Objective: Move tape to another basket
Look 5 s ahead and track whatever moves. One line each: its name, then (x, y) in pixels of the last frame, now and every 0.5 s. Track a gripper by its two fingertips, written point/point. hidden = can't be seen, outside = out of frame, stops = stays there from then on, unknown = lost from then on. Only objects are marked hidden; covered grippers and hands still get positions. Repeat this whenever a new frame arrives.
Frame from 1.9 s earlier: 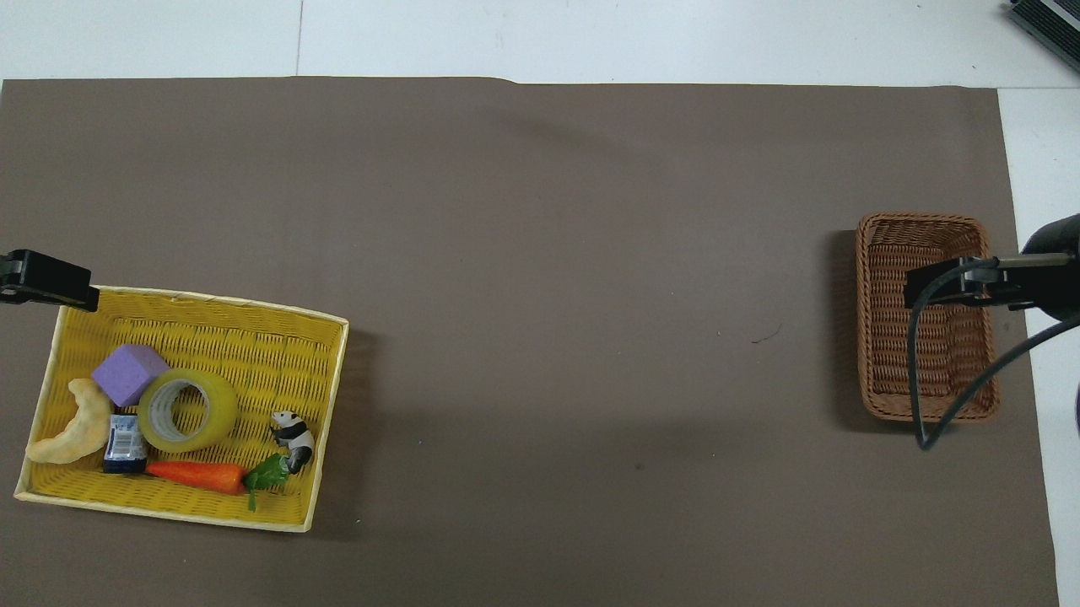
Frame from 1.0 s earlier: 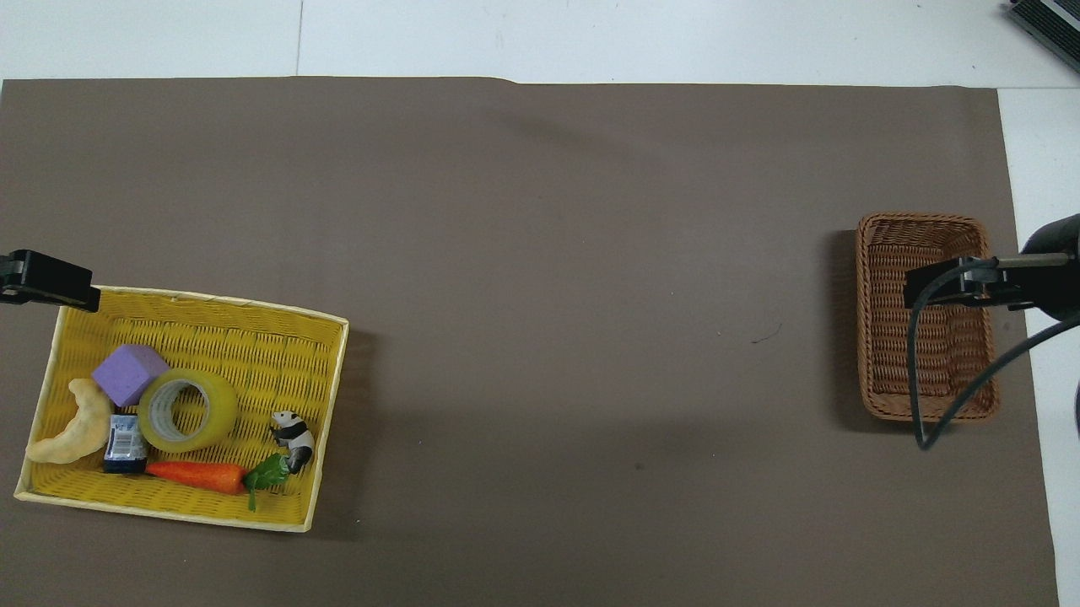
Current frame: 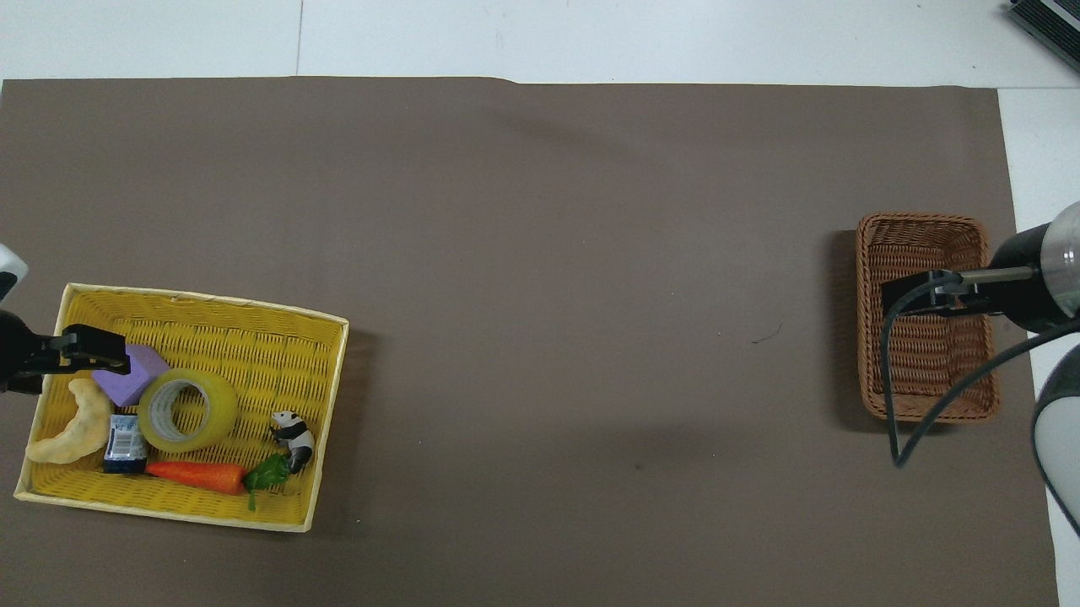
yellow tape roll: (187, 411) (187, 411) (187, 411) (187, 413) (187, 413) (187, 413) (187, 413) (187, 413) (206, 412) (164, 354) (168, 299)
robot's left gripper: (121, 365)/(38, 385) (164, 408)/(96, 446) (190, 433)/(135, 470) (198, 436)/(152, 468) (181, 420)/(129, 458) (165, 426)/(114, 463) (170, 430)/(131, 460) (189, 431)/(158, 454) (198, 430)/(185, 439) (135, 374)/(119, 385) (143, 318)/(124, 326)
robot's right gripper: (989, 304)/(890, 306) (991, 303)/(893, 306) (993, 303)/(894, 305) (994, 303)/(895, 305) (995, 303)/(896, 305) (995, 303)/(896, 305) (995, 303)/(896, 305) (996, 303)/(898, 305) (997, 304)/(898, 305) (979, 305)/(884, 305) (904, 319)/(823, 316)

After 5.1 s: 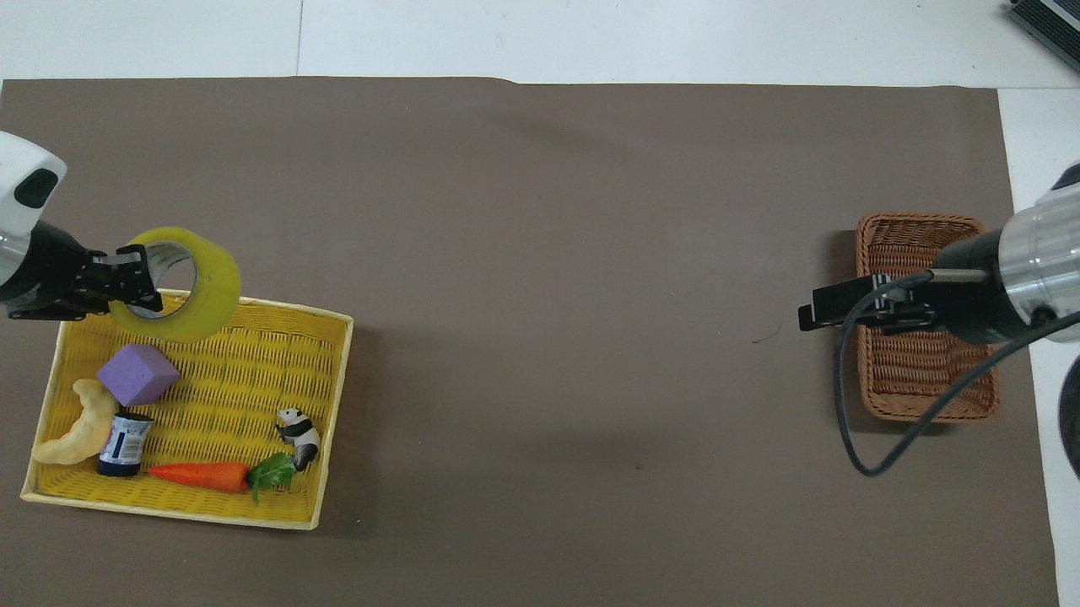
yellow tape roll: (175, 285) (233, 293) (299, 317) (422, 367) (481, 379) (478, 375) (478, 374) (491, 371) (501, 380) (516, 381) (541, 371)
robot's left gripper: (153, 302)/(133, 309) (213, 303)/(196, 306) (290, 329)/(276, 332) (419, 380)/(403, 381) (457, 381)/(440, 383) (455, 379)/(438, 382) (455, 380)/(438, 382) (463, 378)/(446, 380) (478, 384)/(460, 385) (486, 372)/(433, 380) (448, 338)/(376, 364)
robot's right gripper: (882, 324)/(805, 319) (803, 326)/(737, 296) (702, 322)/(643, 279) (605, 324)/(553, 273) (599, 339)/(545, 294) (600, 342)/(547, 301) (572, 371)/(516, 335) (556, 388)/(498, 355) (533, 394)/(495, 375) (533, 391)/(533, 390) (540, 385)/(540, 385)

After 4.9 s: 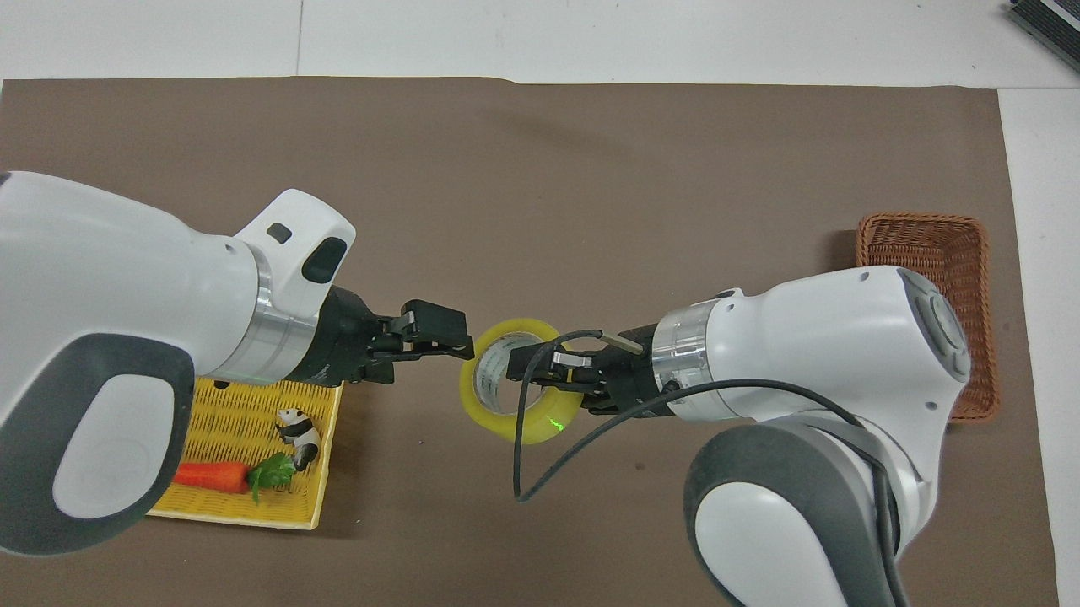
yellow tape roll: (523, 381) (587, 347) (769, 317) (897, 313) (945, 308) (928, 305) (925, 314) (920, 311) (930, 309) stops
robot's left gripper: (464, 346)/(392, 369) (384, 326)/(308, 352) (277, 303)/(194, 321) (165, 299)/(74, 313) (117, 287)/(23, 292) (99, 292)/(5, 299) (95, 291)/outside stops
robot's right gripper: (536, 390)/(536, 390) (596, 360)/(596, 360) (778, 328)/(778, 328) (936, 324)/(936, 324) (937, 304)/(937, 304) (928, 307)/(928, 307) (923, 315)/(923, 315) (931, 312)/(914, 311) (1024, 252)/(974, 265) (1026, 223)/(959, 232) (965, 249)/(889, 244)

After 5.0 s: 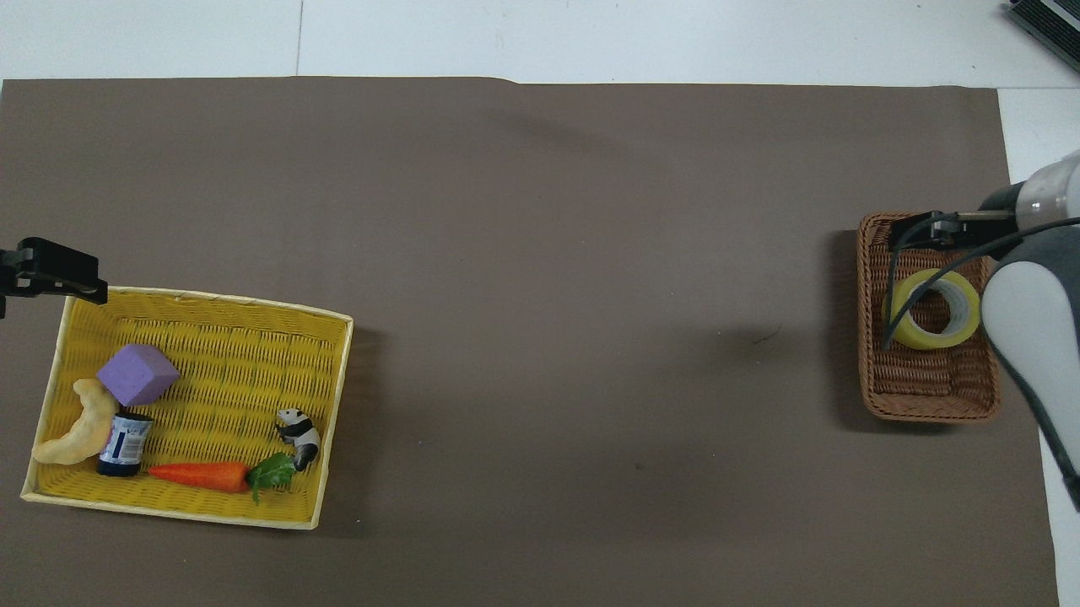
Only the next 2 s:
robot's right gripper: (965, 249)/(889, 244) (898, 293)/(815, 283) (990, 330)/(888, 321) (1033, 331)/(934, 333) (1075, 327)/(968, 328)

